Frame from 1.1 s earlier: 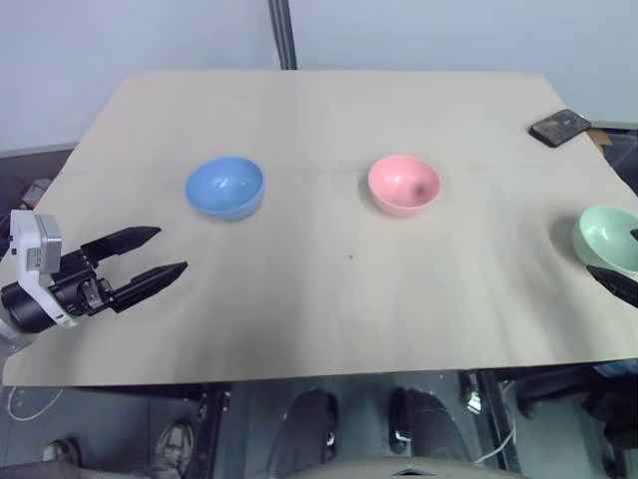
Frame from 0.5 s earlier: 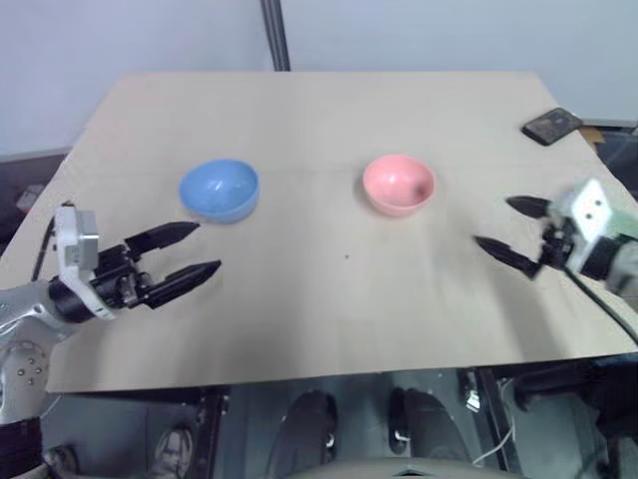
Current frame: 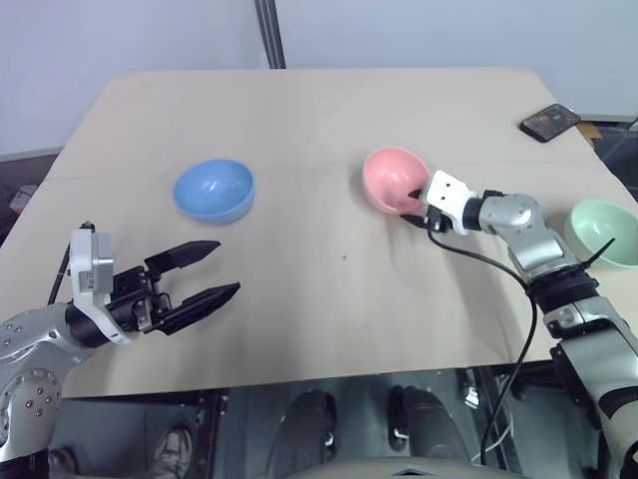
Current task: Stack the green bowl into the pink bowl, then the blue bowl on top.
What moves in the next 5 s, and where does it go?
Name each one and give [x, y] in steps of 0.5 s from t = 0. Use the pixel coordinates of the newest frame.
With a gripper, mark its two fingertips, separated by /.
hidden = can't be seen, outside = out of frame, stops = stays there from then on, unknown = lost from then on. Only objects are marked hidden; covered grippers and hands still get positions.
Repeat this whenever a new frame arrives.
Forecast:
pink bowl: [397, 181] [380, 208] [350, 247] [346, 252] stops
green bowl: [609, 237] [609, 237] [609, 237] [609, 237] [604, 231] [515, 224] [353, 231] [348, 247] stops
blue bowl: [219, 189] [219, 189] [219, 189] [219, 189] [219, 189] [219, 189] [219, 189] [219, 189] [220, 186] [289, 179] [343, 217]
left gripper: [220, 243]/[240, 284] [227, 245]/[246, 287] [238, 245]/[256, 288] [265, 240]/[278, 287] [278, 236]/[284, 286] [262, 227]/[273, 271] [226, 206]/[258, 228] [202, 203]/[245, 212] [229, 199]/[239, 205] [296, 209]/[304, 216] [333, 195]/[345, 232]
right gripper: [408, 195]/[400, 216] [389, 216]/[386, 243] [371, 233]/[369, 282] [487, 213]/[459, 246] [575, 223]/[545, 234] [490, 233]/[480, 242] [351, 242]/[343, 262] [394, 175]/[375, 230] [422, 159]/[395, 209] [459, 151]/[426, 198] [482, 163]/[446, 205]

